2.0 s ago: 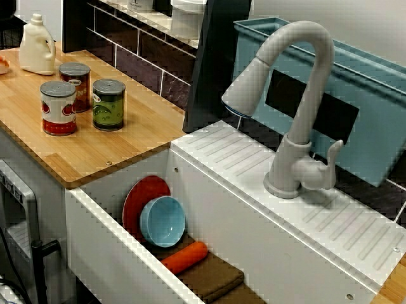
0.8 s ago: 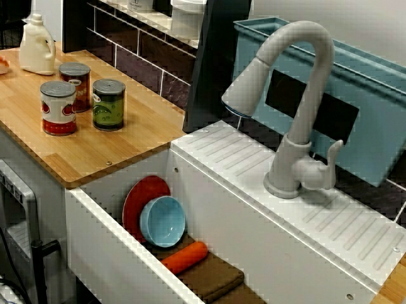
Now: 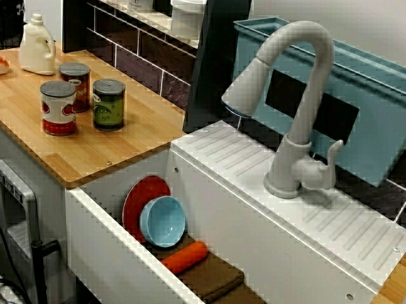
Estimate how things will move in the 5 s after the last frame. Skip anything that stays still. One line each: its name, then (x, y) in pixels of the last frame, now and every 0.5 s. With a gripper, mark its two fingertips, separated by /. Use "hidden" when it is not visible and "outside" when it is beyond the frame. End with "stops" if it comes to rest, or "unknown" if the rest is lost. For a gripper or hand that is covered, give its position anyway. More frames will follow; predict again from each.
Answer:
red and white tomato can: (59, 108) (59, 108) (59, 108) (59, 108) (59, 108) (59, 108) (59, 108) (59, 108) (63, 105) (70, 100) (71, 99)
black robot gripper: outside (0, 66)/(1, 68) (4, 82)/(9, 84) (6, 99)/(13, 102) (3, 111)/(10, 114) (12, 126)/(19, 128) (24, 130)/(32, 132) (28, 115)/(36, 117) (36, 101)/(43, 102) (51, 85)/(58, 87) (63, 76)/(70, 77)

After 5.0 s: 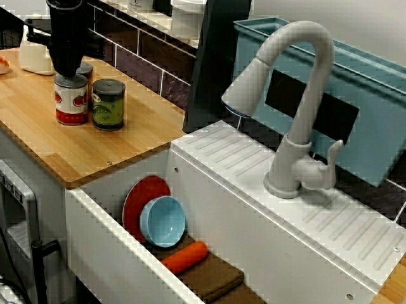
red and white tomato can: (71, 99) (71, 99) (71, 99) (71, 99) (71, 99) (71, 99) (71, 99) (71, 99) (71, 99) (67, 100) (56, 103)
dark orange can: (77, 85) (77, 85) (77, 85) (77, 85) (77, 85) (77, 85) (77, 85) (77, 85) (77, 85) (72, 85) (67, 84)
black robot gripper: (63, 76)/(70, 77) (82, 72)/(90, 73) (102, 68)/(110, 69) (108, 68)/(116, 68) (106, 69)/(114, 70) (104, 71)/(111, 72) (101, 73)/(108, 75) (99, 75)/(106, 76) (95, 79)/(103, 80) (88, 84)/(95, 86) (71, 81)/(79, 82)

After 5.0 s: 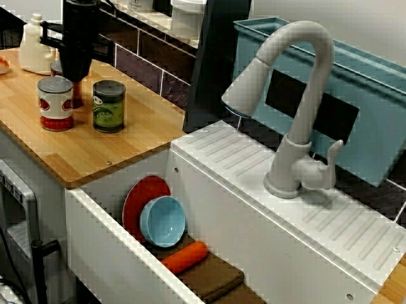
black robot gripper: (71, 81)/(79, 82) (69, 76)/(77, 78) (67, 72)/(75, 73) (67, 69)/(75, 70) (75, 74)/(82, 75) (80, 78)/(88, 79) (79, 79)/(86, 80) (60, 69)/(68, 70) (47, 59)/(61, 61) (42, 49)/(71, 54) (45, 58)/(84, 66)

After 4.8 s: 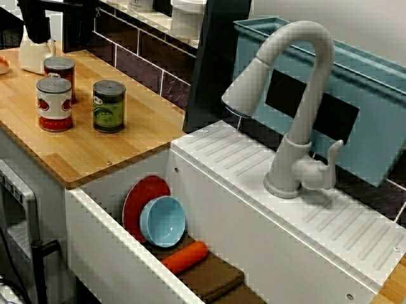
black robot gripper: (39, 42)/(77, 49) (55, 80)/(95, 93) (67, 92)/(107, 109) (91, 88)/(128, 108) (119, 88)/(152, 110) (129, 101)/(160, 125) (134, 105)/(152, 119) (137, 106)/(148, 113) (139, 109)/(145, 112) (138, 115)/(144, 118) (135, 118)/(141, 121)

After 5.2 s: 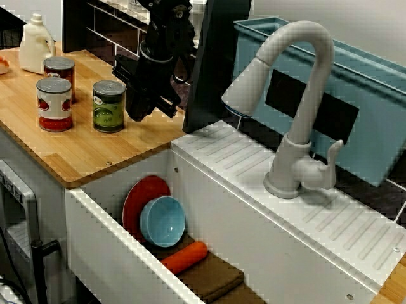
dark orange can: (60, 80) (60, 80) (60, 80) (55, 78) (46, 74) stops
green can: (108, 106) (106, 105) (91, 100) (73, 92) (57, 86) stops
black robot gripper: (133, 118)/(140, 121) (122, 112)/(128, 115) (106, 104)/(112, 107) (87, 95)/(94, 98) (72, 89)/(79, 91) (73, 89)/(80, 92) (76, 80)/(91, 84) (74, 64)/(107, 73) (52, 50)/(88, 60) (20, 51)/(56, 63) (5, 70)/(34, 86)

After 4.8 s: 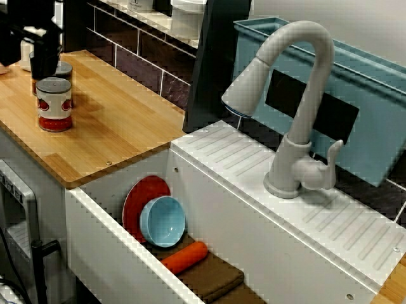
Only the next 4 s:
red and white tomato can: (55, 105) (55, 105) (55, 105) (55, 105) (55, 105) (56, 105) (64, 104) (73, 103) (78, 102)
black robot gripper: (6, 65)/(42, 79) (2, 78)/(21, 95) (0, 96)/(1, 111) (0, 105)/(0, 110) (0, 106)/(3, 108) (15, 98)/(22, 100) (29, 93)/(37, 94) (40, 89)/(48, 90) (47, 87)/(55, 88)

